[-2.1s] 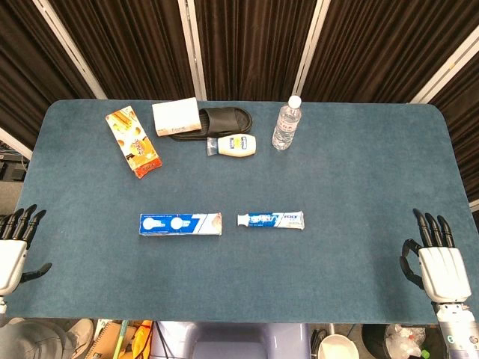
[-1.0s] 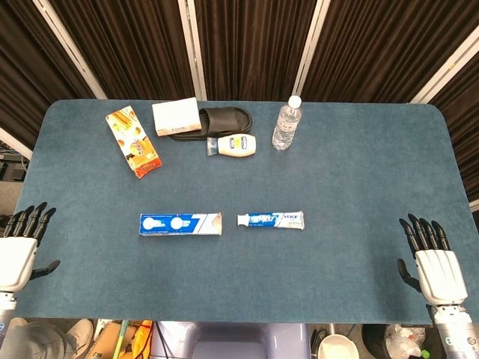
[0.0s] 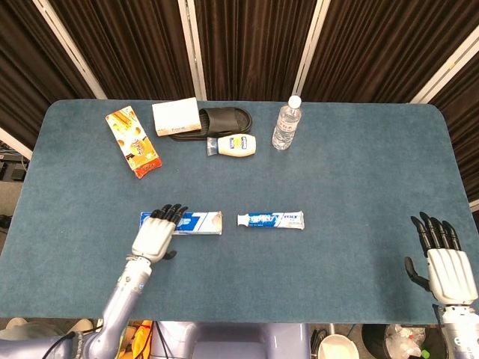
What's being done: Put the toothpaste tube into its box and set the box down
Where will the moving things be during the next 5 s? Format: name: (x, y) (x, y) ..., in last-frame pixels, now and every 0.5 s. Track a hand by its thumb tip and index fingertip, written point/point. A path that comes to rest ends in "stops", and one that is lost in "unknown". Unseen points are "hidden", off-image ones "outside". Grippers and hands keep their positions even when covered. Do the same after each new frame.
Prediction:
blue and white toothpaste box: (180, 224) (180, 224) (181, 225) (180, 224) (171, 213) (155, 211) (149, 210) (147, 208) (146, 207) (147, 208) (158, 213)
left robot hand: (176, 252)/(187, 207) (183, 243)/(194, 198) (179, 241)/(189, 206) (176, 238)/(185, 209) (162, 230)/(172, 198) (148, 228)/(153, 196) (144, 228)/(147, 196) (143, 225)/(146, 193) (142, 224)/(145, 192) (143, 225)/(146, 193) (154, 229)/(158, 198)
right robot hand: (407, 257)/(412, 217) (408, 257)/(413, 216) (410, 258)/(416, 217) (408, 259)/(413, 217) (388, 257)/(385, 217) (334, 251)/(324, 214) (299, 245)/(284, 207) (292, 237)/(278, 199) (288, 234)/(279, 203) (285, 232)/(280, 211) (291, 223)/(286, 202)

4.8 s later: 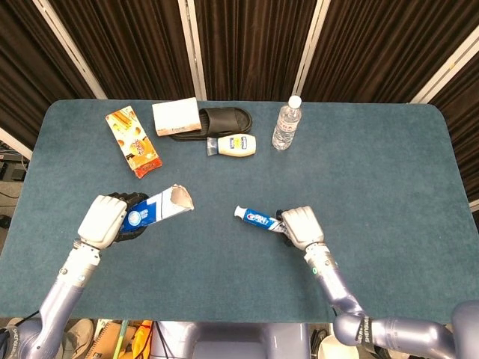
blue and white toothpaste box: (150, 211) (171, 215) (177, 207) (180, 201) (186, 206) (195, 207) (203, 208) (207, 209) (211, 209) (223, 209) (237, 205)
toothpaste tube: (267, 222) (286, 195) (295, 185) (285, 204) (284, 205) (279, 200) (275, 200) (273, 201) (271, 203) (270, 206) (274, 201)
left robot hand: (145, 228)/(148, 197) (166, 231)/(173, 201) (168, 221)/(179, 192) (171, 215)/(182, 188) (177, 219)/(188, 191) (187, 220)/(197, 192) (195, 222)/(205, 193) (200, 223)/(210, 194) (206, 224)/(214, 194) (216, 224)/(225, 193) (230, 221)/(239, 190)
right robot hand: (283, 234)/(278, 213) (304, 206)/(299, 186) (315, 196)/(309, 174) (310, 209)/(296, 188) (308, 208)/(294, 190) (307, 204)/(292, 186) (303, 205)/(289, 187) (300, 205)/(286, 190) (296, 207)/(284, 192) (295, 210)/(282, 196) (300, 206)/(287, 190)

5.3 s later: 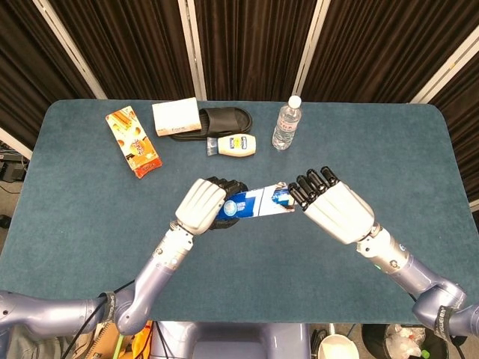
blue and white toothpaste box: (245, 203) (250, 200) (253, 197) (255, 195) (250, 192) (251, 193) (254, 195) (257, 197) (244, 199) (219, 195) (194, 185)
toothpaste tube: (277, 198) (282, 193) (287, 189) (292, 185) (295, 184) (293, 186) (295, 187) (299, 188) (289, 192) (259, 194) (213, 182)
left robot hand: (238, 220)/(247, 188) (243, 216)/(251, 185) (245, 214)/(251, 181) (247, 211)/(251, 179) (243, 209)/(246, 178) (245, 211)/(248, 178) (247, 214)/(249, 181) (248, 217)/(249, 184) (235, 218)/(237, 185) (215, 214)/(215, 180) (198, 206)/(189, 169)
right robot hand: (302, 204)/(290, 187) (306, 200)/(288, 173) (313, 196)/(290, 164) (321, 192)/(297, 156) (326, 189)/(299, 151) (324, 188)/(294, 153) (328, 186)/(300, 148) (335, 182)/(308, 142) (346, 160)/(333, 126) (358, 153)/(350, 115) (357, 156)/(349, 118)

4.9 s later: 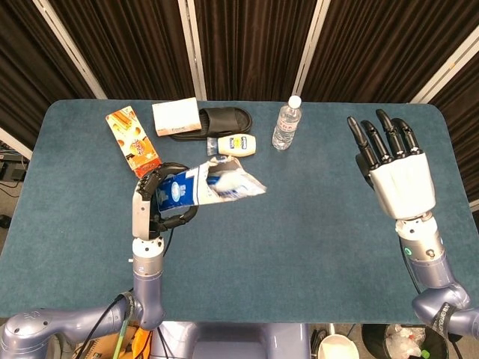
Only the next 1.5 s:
blue and white toothpaste box: (192, 186) (198, 189) (193, 204) (194, 219)
left robot hand: (197, 207)/(189, 168) (200, 208)/(193, 175) (189, 220)/(188, 192) (178, 235)/(184, 201)
right robot hand: (358, 156)/(350, 117) (354, 159)/(345, 122) (345, 165)/(335, 128) (336, 180)/(322, 144)

